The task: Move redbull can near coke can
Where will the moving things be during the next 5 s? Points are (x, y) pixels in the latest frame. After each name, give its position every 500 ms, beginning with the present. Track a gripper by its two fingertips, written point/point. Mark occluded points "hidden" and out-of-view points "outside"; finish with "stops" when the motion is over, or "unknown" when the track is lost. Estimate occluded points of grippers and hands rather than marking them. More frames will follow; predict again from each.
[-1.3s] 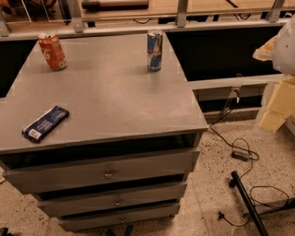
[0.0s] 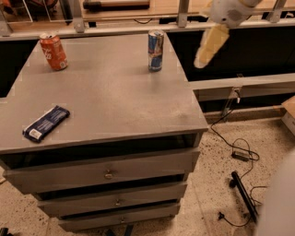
Red Bull can: (155, 50) (155, 50) (155, 50) (155, 50) (155, 50) (155, 50) (155, 50) (155, 50) (155, 50) (152, 49) (136, 38)
robot gripper with yellow fingers: (198, 65)/(199, 12) (185, 58)/(189, 10) (171, 50)/(180, 6) (158, 43)/(172, 3) (146, 38)/(163, 5) (145, 41)/(161, 10) (146, 47)/(161, 17) (147, 52)/(162, 24) (145, 49)/(157, 28) (144, 46)/(151, 32) (127, 34)/(133, 22)

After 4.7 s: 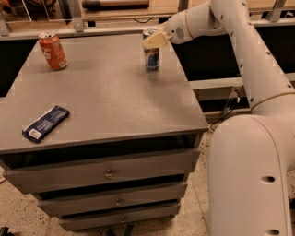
Red Bull can: (151, 49) (128, 33) (113, 26) (101, 23) (89, 19) (82, 26) (75, 31) (75, 39) (75, 47) (73, 48) (73, 49)
robot gripper with yellow fingers: (143, 45)/(148, 33) (119, 28)/(125, 17) (102, 21)/(108, 9) (88, 18)/(95, 6) (75, 15)/(82, 3) (67, 19)/(75, 8) (61, 24)/(68, 13) (61, 31)/(68, 21) (60, 38)/(68, 29) (58, 40)/(67, 29) (56, 44)/(69, 27)

